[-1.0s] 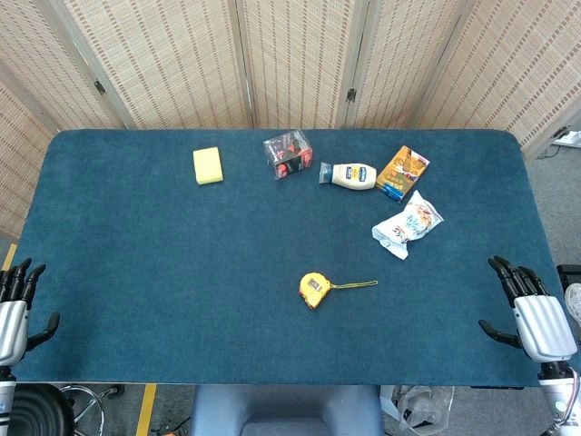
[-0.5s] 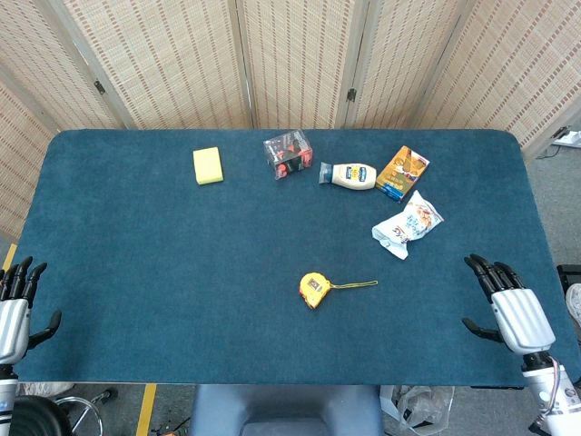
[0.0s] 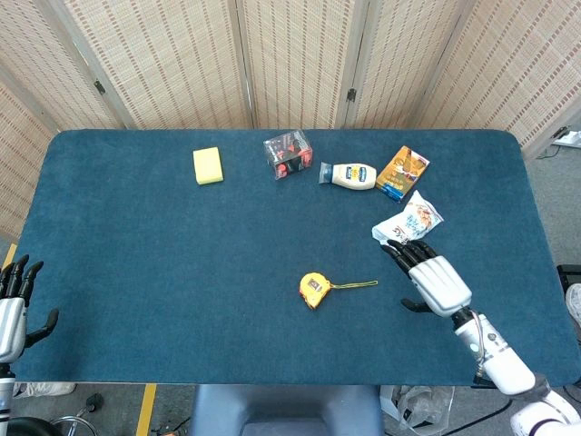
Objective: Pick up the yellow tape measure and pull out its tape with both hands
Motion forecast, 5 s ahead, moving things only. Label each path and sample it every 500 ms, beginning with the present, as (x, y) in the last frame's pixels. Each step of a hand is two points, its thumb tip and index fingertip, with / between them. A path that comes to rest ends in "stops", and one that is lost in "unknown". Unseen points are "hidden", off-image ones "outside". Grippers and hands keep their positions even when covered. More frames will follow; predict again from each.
yellow tape measure: (314, 290) (314, 290) (310, 288) (304, 285) (307, 284) (308, 283) (308, 282) (295, 271) (266, 253) (248, 244) (239, 242)
left robot hand: (56, 310)/(42, 263) (51, 311)/(36, 263) (48, 311)/(33, 265) (46, 312)/(30, 265) (45, 312)/(29, 266) (45, 312)/(28, 265) (47, 309)/(32, 262) (91, 291)/(80, 241) (157, 266)/(148, 214) (195, 259)/(186, 207) (211, 257)/(200, 209)
right robot hand: (402, 301)/(381, 247) (342, 298)/(314, 252) (312, 298)/(282, 256) (299, 296)/(275, 258) (306, 295)/(289, 266) (310, 294)/(294, 268) (310, 294)/(296, 269) (297, 285)/(284, 258) (269, 269)/(257, 238) (249, 261)/(240, 229) (239, 259)/(231, 227)

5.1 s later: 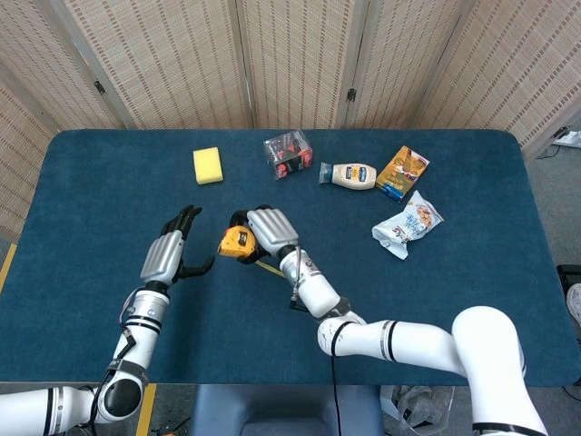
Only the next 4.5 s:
yellow tape measure: (237, 242) (231, 241) (231, 243) (233, 243) (237, 241) (240, 239) (240, 238) (242, 236) (255, 231) (284, 226)
left robot hand: (213, 256)/(202, 209) (219, 256)/(207, 210) (220, 255)/(208, 209) (216, 251)/(203, 207) (210, 245)/(198, 206) (208, 242)/(200, 211) (207, 239)/(212, 231) (205, 237)/(207, 233) (193, 234)/(196, 229) (172, 231)/(174, 226)
right robot hand: (238, 259)/(230, 227) (232, 258)/(224, 226) (231, 260)/(223, 228) (233, 260)/(226, 229) (237, 258)/(229, 227) (240, 256)/(233, 224) (240, 255)/(233, 223) (242, 252)/(235, 221) (255, 247)/(248, 216) (284, 243)/(277, 211)

